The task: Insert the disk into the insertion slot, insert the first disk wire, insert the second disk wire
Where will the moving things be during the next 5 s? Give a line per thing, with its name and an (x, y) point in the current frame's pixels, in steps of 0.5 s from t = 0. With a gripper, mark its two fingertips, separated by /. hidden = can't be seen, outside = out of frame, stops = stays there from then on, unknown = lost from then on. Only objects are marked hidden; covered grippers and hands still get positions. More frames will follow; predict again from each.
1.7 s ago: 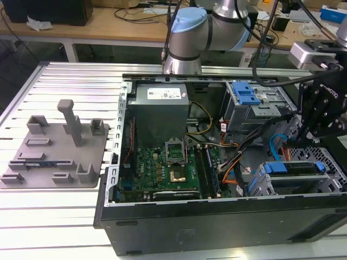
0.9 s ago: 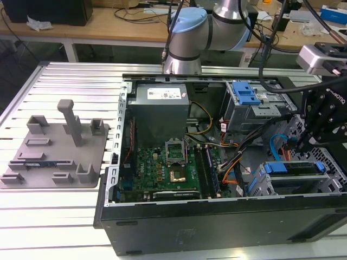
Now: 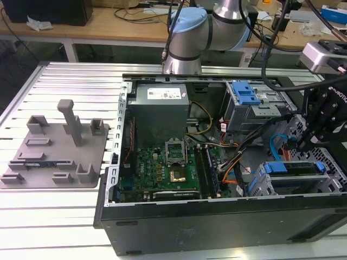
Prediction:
gripper: (305, 144)/(307, 146) (309, 147)/(311, 150) (312, 149)/(314, 152) (311, 150)/(313, 152) (311, 150)/(312, 153) (311, 152)/(313, 155) stops

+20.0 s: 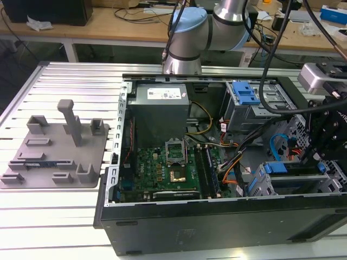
gripper: (308, 160)/(310, 162) (308, 160)/(309, 163) (309, 154)/(313, 160) (314, 142)/(318, 148) (315, 138)/(319, 143) (315, 138)/(319, 143) (315, 138)/(319, 143) (315, 138)/(319, 143) (314, 136)/(318, 141) (305, 131)/(309, 135) (302, 133)/(306, 138)

